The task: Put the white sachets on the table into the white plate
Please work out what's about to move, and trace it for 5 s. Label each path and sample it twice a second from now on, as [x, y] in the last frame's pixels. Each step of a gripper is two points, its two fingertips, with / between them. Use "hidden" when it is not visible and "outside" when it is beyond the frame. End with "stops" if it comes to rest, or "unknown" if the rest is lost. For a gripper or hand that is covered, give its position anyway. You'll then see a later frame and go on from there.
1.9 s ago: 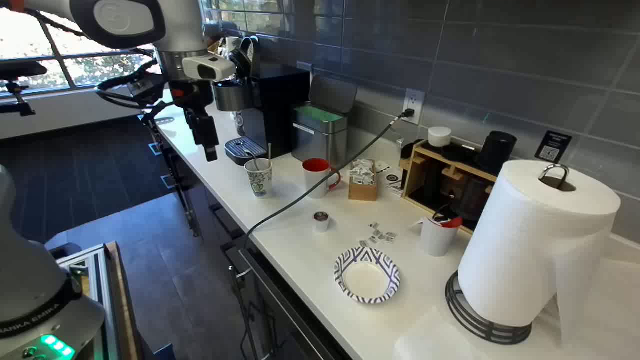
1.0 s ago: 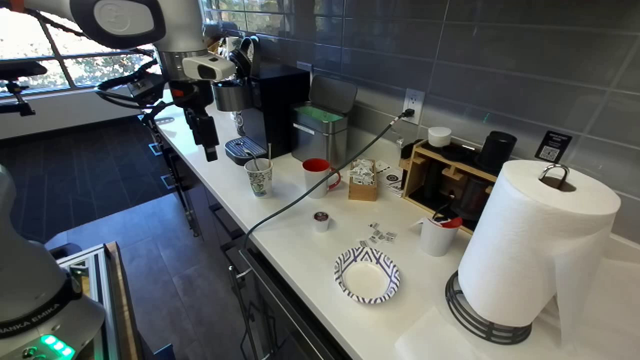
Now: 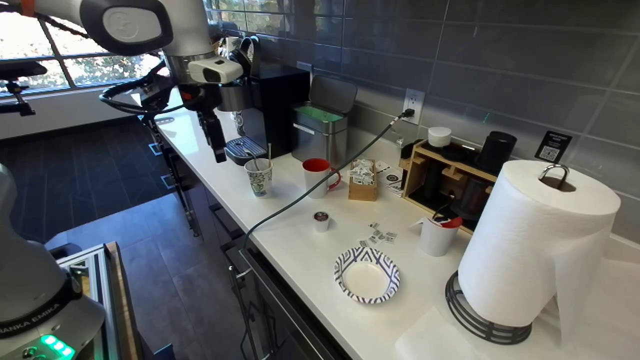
gripper: [222, 161]/[213, 146] [256, 184]/[251, 166] [262, 200]/[259, 181] [262, 199]/[259, 180] [282, 199]/[278, 179] [345, 205]/[330, 188] [379, 220]/[354, 205] [386, 217]/[361, 203] [382, 227]/[359, 215] [385, 237]/[364, 221] [394, 243]/[371, 224]

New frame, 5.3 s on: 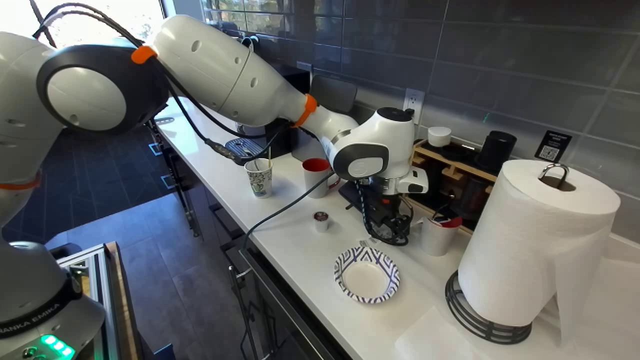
small white sachet: hidden hidden hidden [374, 233] hidden hidden hidden hidden hidden [353, 276] [353, 276]
small white sachet: [377, 233] [377, 233] [377, 233] [375, 235] [379, 235] hidden hidden hidden hidden [354, 280] [354, 280]
small white sachet: [386, 238] hidden hidden hidden [384, 237] hidden hidden hidden hidden [363, 277] [363, 277]
gripper: [394, 242]/[371, 223] [388, 240]/[366, 223] [388, 243]/[368, 227] [385, 236]/[377, 229] [381, 234]/[381, 234] [385, 230]/[385, 230] [363, 241]/[362, 240] [358, 267]/[356, 264] [371, 258]/[355, 242] [381, 227]/[357, 208] [384, 230]/[361, 214]

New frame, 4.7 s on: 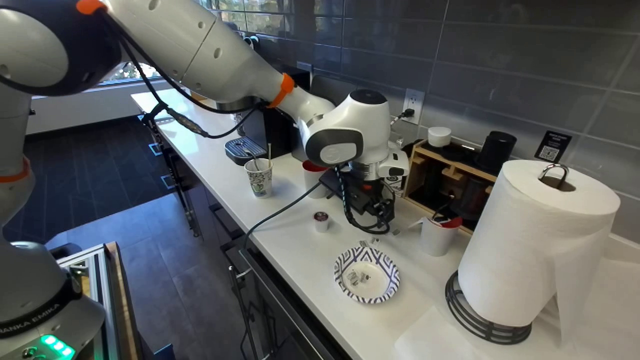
small white sachet: [395, 232] [395, 232] hidden hidden [384, 236] [382, 239] hidden hidden hidden hidden hidden
gripper: [380, 226]/[357, 209] [389, 235]/[366, 220] [399, 235]/[375, 221] [401, 238]/[378, 225] [397, 238]/[388, 232] [389, 241]/[388, 240] [394, 230]/[394, 230] [381, 253]/[380, 252] [368, 267]/[355, 254] [373, 257]/[345, 233] [387, 274]/[361, 250]

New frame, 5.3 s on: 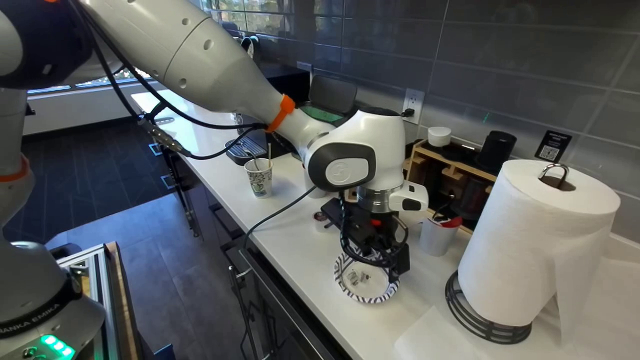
gripper: [393, 280]/[367, 257] [388, 276]/[365, 255] [383, 265]/[362, 244] [381, 265]/[361, 243] [381, 267]/[360, 245] [376, 270]/[355, 248] [375, 270]/[355, 248] [381, 271]/[362, 247] [385, 284]/[368, 258] [387, 245]/[364, 223] [378, 221]/[349, 209]

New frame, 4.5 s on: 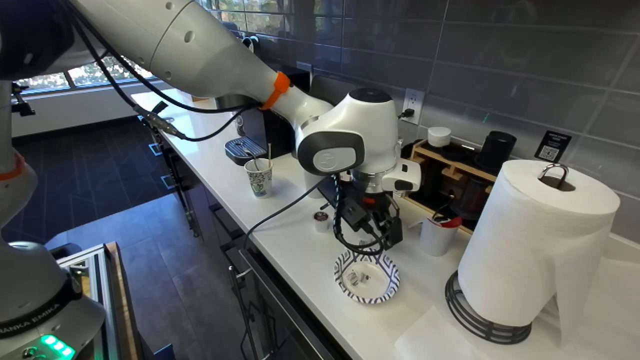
gripper: [387, 248]/[365, 225] [379, 221]/[350, 209] [381, 231]/[351, 223] [387, 240]/[357, 233] [395, 243]/[363, 240] [392, 241]/[360, 241] [385, 242]/[353, 243] [383, 238]/[352, 240] [384, 238]/[354, 243] [387, 240]/[359, 245] [383, 242]/[371, 244]

